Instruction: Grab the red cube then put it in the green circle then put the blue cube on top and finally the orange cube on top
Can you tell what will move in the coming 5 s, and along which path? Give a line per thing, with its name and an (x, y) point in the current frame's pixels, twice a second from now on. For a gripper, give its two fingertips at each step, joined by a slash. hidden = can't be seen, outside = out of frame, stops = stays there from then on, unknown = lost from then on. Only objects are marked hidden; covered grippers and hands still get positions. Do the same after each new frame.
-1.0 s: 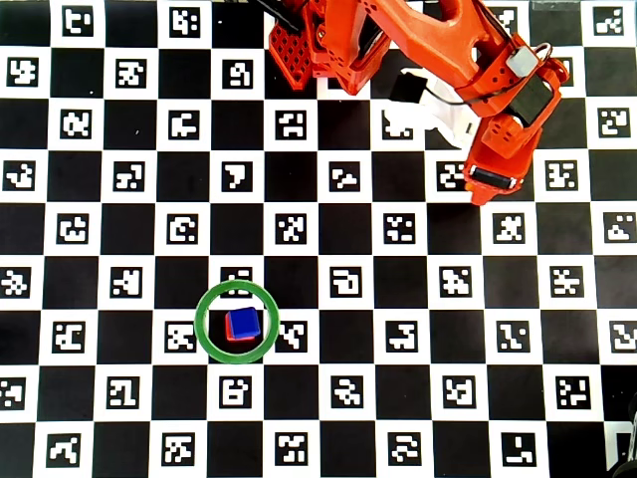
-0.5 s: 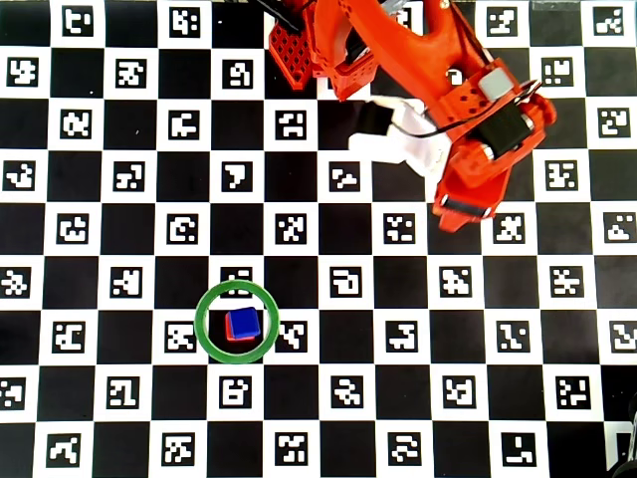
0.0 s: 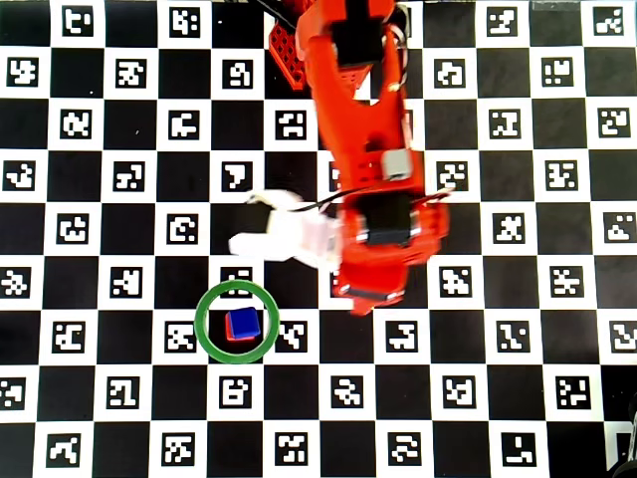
red robot gripper: (368, 275)/(361, 303) (288, 294)/(287, 323) (259, 307)/(262, 336) (253, 309)/(257, 339) (247, 310)/(251, 340) (246, 310)/(250, 340) (246, 310)/(250, 340) (244, 308)/(240, 358) (247, 303)/(238, 363) (251, 295)/(243, 359) (256, 286)/(249, 354)

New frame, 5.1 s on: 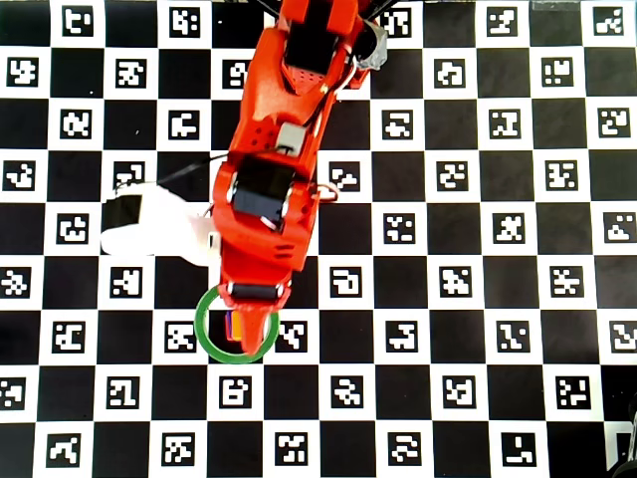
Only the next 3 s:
red robot gripper: (257, 285)/(250, 353) (281, 236)/(284, 250) (293, 212)/(299, 216) (305, 202)/(311, 205) (310, 190)/(317, 192) (319, 180)/(326, 181) (324, 175)/(331, 176)

